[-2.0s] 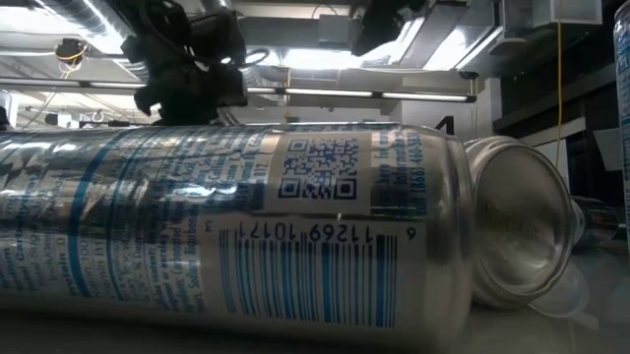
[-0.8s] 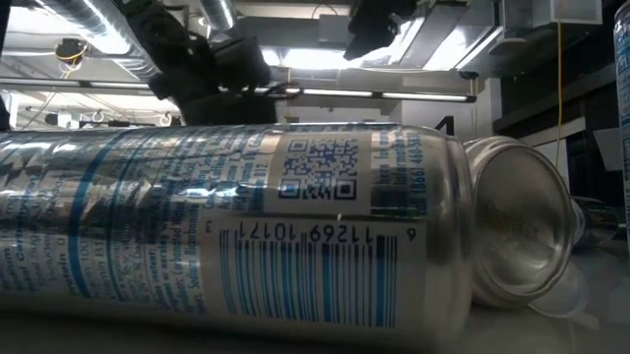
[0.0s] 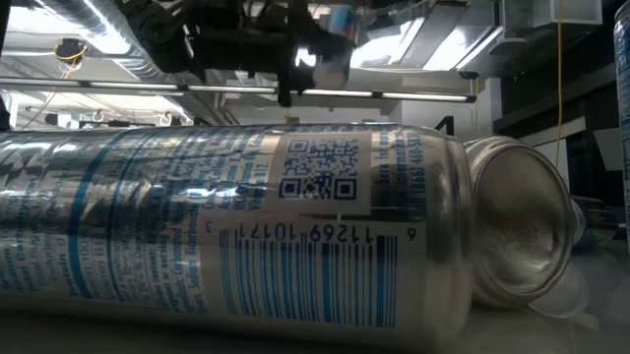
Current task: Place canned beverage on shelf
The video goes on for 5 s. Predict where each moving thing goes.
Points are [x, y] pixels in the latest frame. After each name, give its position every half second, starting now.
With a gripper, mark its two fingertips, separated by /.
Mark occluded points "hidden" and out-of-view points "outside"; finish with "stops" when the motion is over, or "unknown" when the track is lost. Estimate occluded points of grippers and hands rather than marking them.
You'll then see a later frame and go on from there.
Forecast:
silver and light blue beverage can: [335, 45] [329, 24] [327, 16] [328, 12] [329, 12] [329, 13] [329, 13] [329, 14] [333, 13] [349, 7] [371, 5]
robot's left gripper: [344, 66]/[351, 45] [336, 28]/[340, 4] [335, 16]/outside [337, 12]/outside [339, 9]/outside [341, 14]/outside [341, 15]/outside [341, 18]/outside [344, 17]/outside stops
robot's right gripper: outside/[373, 6] outside/[372, 23] [347, 1]/[352, 37] outside/[324, 40] [315, 4]/[318, 39] [316, 7]/[318, 34] [316, 8]/[318, 34] [316, 8]/[318, 34] [321, 10]/[323, 36] [338, 6]/[339, 31] outside/[366, 18]

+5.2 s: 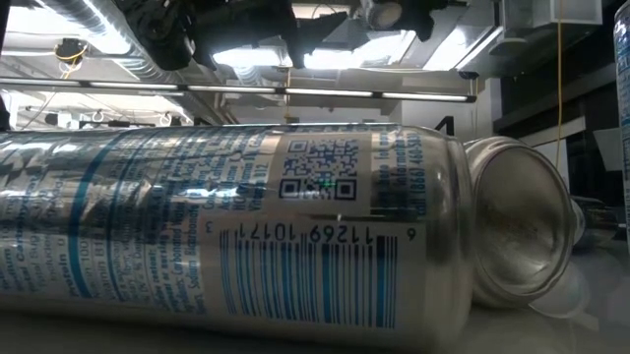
silver and light blue beverage can: [380, 5] [383, 6] [375, 10] [360, 24] [345, 38] [341, 37] [339, 32] [338, 28] stops
robot's left gripper: [346, 12]/outside [316, 11]/outside outside [308, 10]/outside [307, 18]/outside [314, 5]/outside [321, 12]/outside [328, 21]/outside stops
robot's right gripper: [373, 2]/[373, 26] [378, 1]/[377, 27] [372, 11]/[370, 39] [359, 41]/[358, 67] [352, 56]/[352, 81] [350, 53]/[350, 77] [348, 46]/[348, 71] stops

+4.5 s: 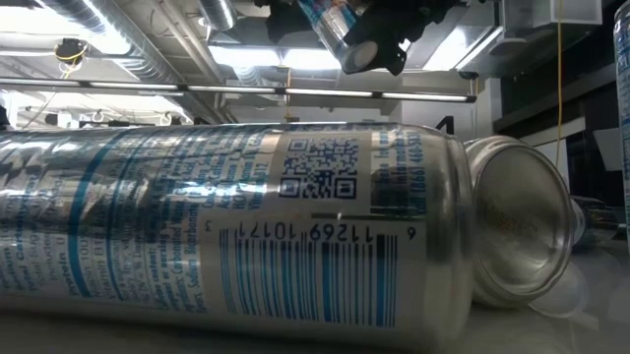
silver and light blue beverage can: [338, 28] [338, 28] [334, 32] [303, 44] [264, 70] [243, 92] hidden hidden hidden hidden hidden
robot's left gripper: [331, 24]/outside [331, 22]/outside [331, 20]/outside [301, 32]/[304, 12] [266, 58]/[267, 49] [247, 84]/[248, 81] [253, 120]/[253, 118] [261, 140]/[260, 140] [259, 145]/[258, 145] [260, 152]/[259, 152] [260, 154]/[259, 154]
robot's right gripper: [345, 44]/[345, 69] [345, 44]/[345, 69] [346, 39]/[346, 68] [372, 15]/[371, 42] [351, 11]/[352, 39] [339, 1]/[343, 31] [339, 5]/[343, 35] stops

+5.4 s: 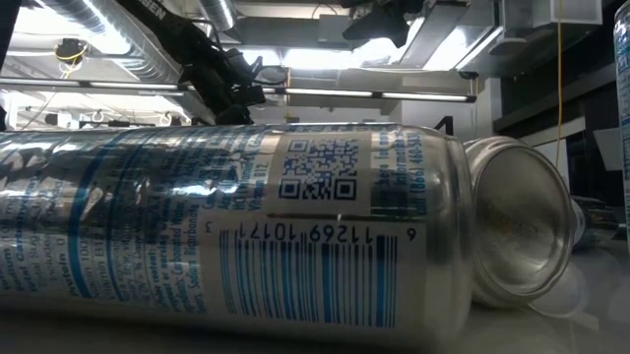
robot's left gripper: [260, 154]/[259, 154] [259, 155]/[259, 155] [260, 141]/[260, 143] [264, 106]/[266, 104] [275, 64]/[279, 50] [290, 27]/outside outside [101, 41]/[135, 5] outside/[16, 81] outside outside
robot's right gripper: [340, 7]/[344, 36] [341, 7]/[344, 36] [340, 7]/[344, 36] outside/[346, 18] outside/[383, 14] outside/[447, 7] outside/[456, 26] outside/[432, 11] stops

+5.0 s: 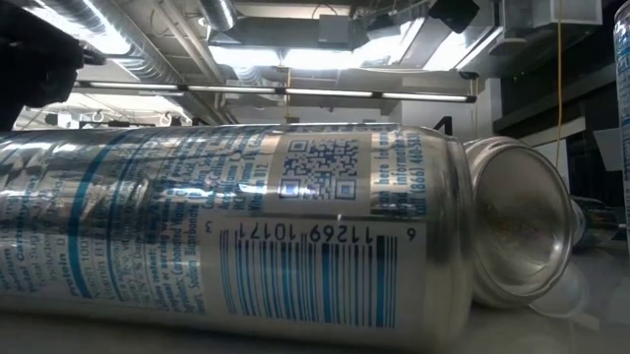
silver and blue beverage can: hidden hidden hidden hidden hidden [120, 104] [218, 82] [263, 88] [292, 65] [306, 50] [319, 39]
robot's left gripper: outside outside outside outside outside/[22, 177] [123, 125]/[156, 102] [220, 85]/[244, 70] [255, 108]/[281, 100] [283, 79]/[309, 69] [297, 58]/[321, 46] [312, 49]/[335, 34]
robot's right gripper: outside/[431, 14] outside/[431, 14] outside/[430, 15] outside/[430, 16] outside/[422, 8] outside outside/[374, 17] outside/[329, 22] [312, 7]/[317, 31] [312, 5]/[316, 29] outside/[314, 22]

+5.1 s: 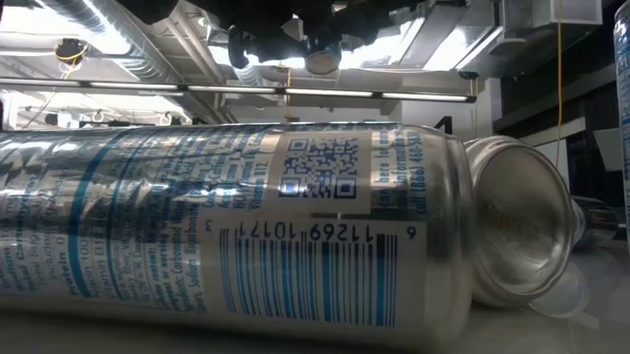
silver and blue beverage can: [322, 37] [322, 35] [322, 33] [324, 30] [329, 22] [336, 14] [358, 6] [354, 11] [349, 17] stops
robot's left gripper: [312, 49]/[335, 35] [312, 46]/[334, 31] [311, 45]/[334, 29] [311, 45]/[334, 30] [306, 47]/[342, 23] [291, 11]/outside outside outside outside [311, 0]/outside [323, 10]/outside
robot's right gripper: outside/[314, 23] [307, 1]/[311, 29] [299, 8]/[303, 33] [300, 10]/[303, 31] [301, 7]/[303, 28] outside/[316, 12] outside/[333, 9] outside/[330, 17] outside/[324, 27] stops

